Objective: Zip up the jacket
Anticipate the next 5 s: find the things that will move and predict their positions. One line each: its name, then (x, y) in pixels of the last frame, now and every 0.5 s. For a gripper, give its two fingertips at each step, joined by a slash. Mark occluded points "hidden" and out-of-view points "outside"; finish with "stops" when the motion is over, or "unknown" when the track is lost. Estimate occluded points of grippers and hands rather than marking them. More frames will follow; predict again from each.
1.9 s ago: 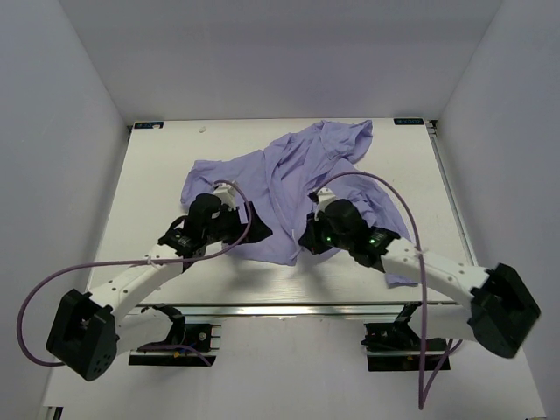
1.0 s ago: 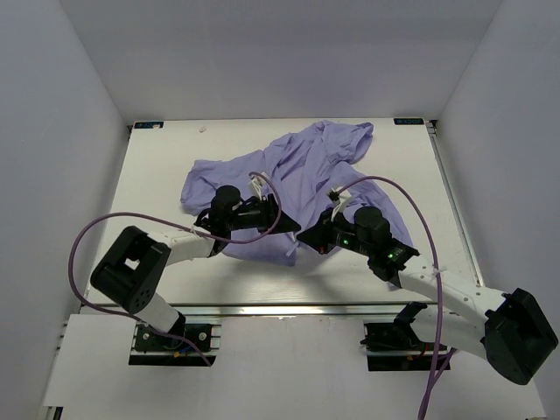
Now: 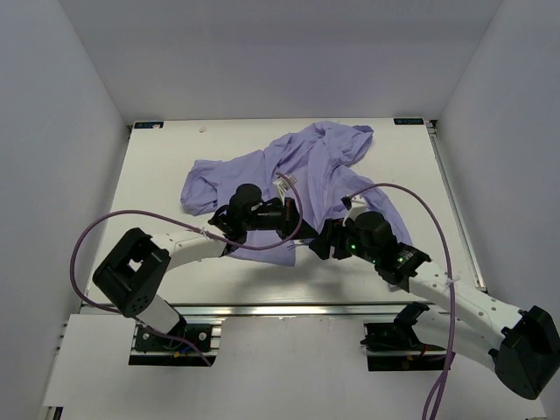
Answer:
robot's right gripper: (310, 244)/(327, 241) (313, 256)/(329, 251) (311, 247)/(323, 243) (313, 239)/(323, 236) (312, 244)/(324, 240) (311, 244)/(324, 238) (306, 252)/(318, 241) (310, 248)/(319, 240) (313, 245)/(325, 237) (308, 251)/(321, 246) (309, 260)/(321, 250)

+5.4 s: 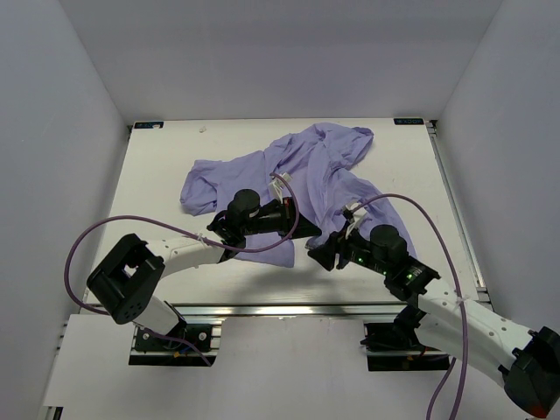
robot's left gripper: (321, 231)/(321, 231) (321, 231)/(321, 231) (307, 233)/(321, 235) (272, 252)/(295, 253) (270, 257)/(290, 260) (274, 253)/(291, 257) (284, 254)/(293, 257) (287, 258)/(287, 258) (284, 241)/(284, 241) stops
robot's right gripper: (308, 251)/(317, 244) (310, 245)/(310, 245) (314, 256)/(314, 256) (323, 268)/(323, 268) (322, 263)/(322, 263) (323, 262)/(323, 262) (326, 260)/(326, 260) (321, 265)/(321, 265) (303, 263)/(303, 263) (296, 253)/(296, 253) (296, 253)/(296, 253)

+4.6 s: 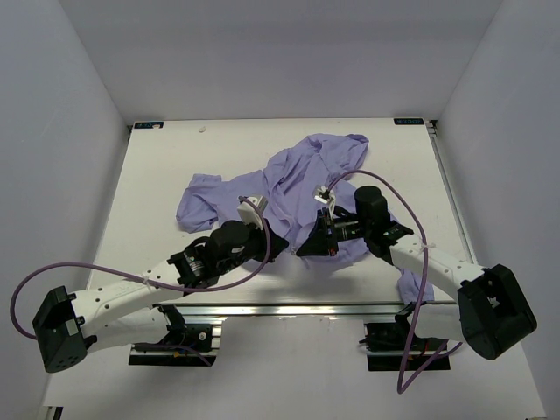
robot's left gripper: (287, 241)/(287, 241) (286, 240)/(286, 240) (286, 241)/(286, 241) (287, 240)/(287, 240) (287, 240)/(287, 240) (290, 243)/(290, 243) (290, 245)/(290, 245) (273, 247)/(297, 256) (269, 267)/(288, 270) (280, 258)/(290, 261) (284, 255)/(289, 257)

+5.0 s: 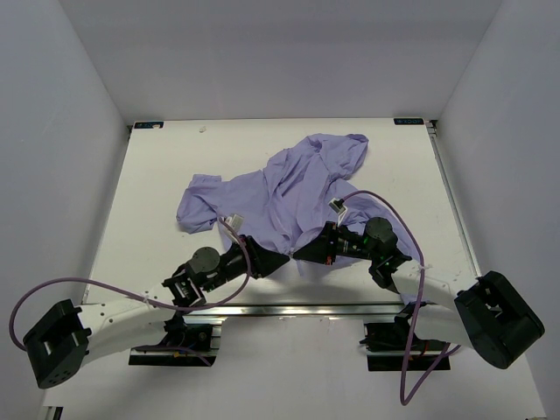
robot's right gripper: (293, 254)/(293, 254) (293, 253)/(293, 253) (293, 253)/(293, 253) (293, 253)/(293, 253) (292, 254)/(292, 254) (293, 262)/(297, 260) (286, 284)/(293, 275) (279, 271)/(292, 264) (282, 259)/(282, 259) stops

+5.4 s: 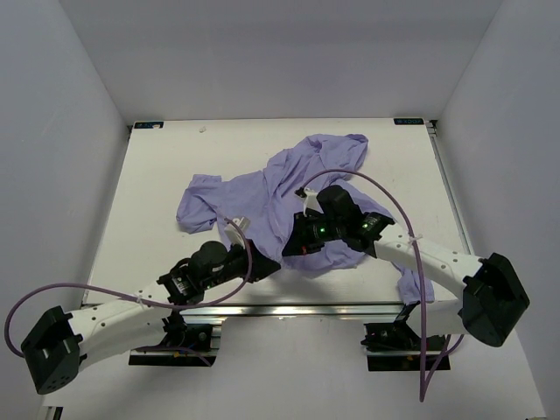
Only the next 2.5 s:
lavender zip jacket: (304, 213) (305, 214) (305, 211) (309, 199) stops
robot's left gripper: (280, 266)/(280, 266) (270, 281)/(270, 281) (266, 284)/(266, 284) (258, 296)/(265, 295) (212, 219)/(239, 208) (170, 199)/(194, 183)
robot's right gripper: (283, 252)/(283, 252) (293, 202)/(293, 202) (314, 129)/(314, 129) (313, 127)/(334, 129) (345, 119)/(371, 123) (378, 205)/(405, 215)

